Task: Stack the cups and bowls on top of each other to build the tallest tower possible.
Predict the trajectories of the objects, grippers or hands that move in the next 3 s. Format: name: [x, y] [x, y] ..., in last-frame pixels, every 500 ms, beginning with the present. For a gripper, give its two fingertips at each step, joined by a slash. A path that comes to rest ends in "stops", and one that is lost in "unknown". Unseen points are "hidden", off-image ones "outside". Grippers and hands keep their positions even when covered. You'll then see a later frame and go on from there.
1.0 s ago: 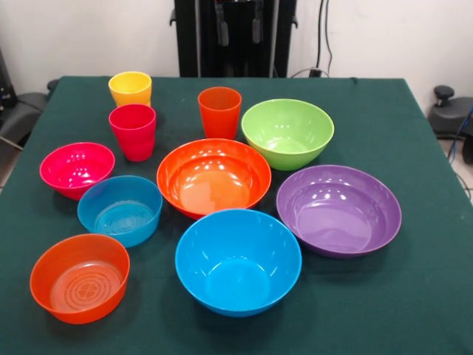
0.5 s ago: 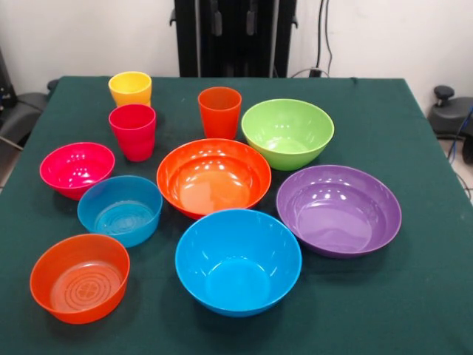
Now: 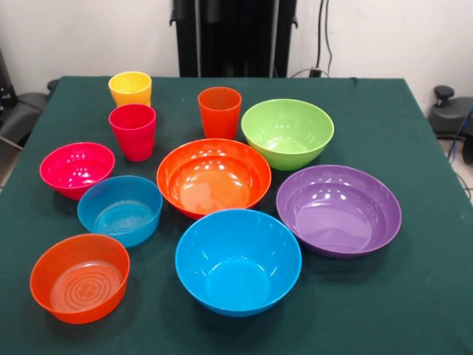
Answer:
gripper: [209, 20]/[183, 19] [132, 8]/[109, 4] [112, 17]/[90, 13] [107, 46]/[83, 42] [107, 75]/[84, 72] [105, 94]/[83, 91] [101, 107]/[80, 103]

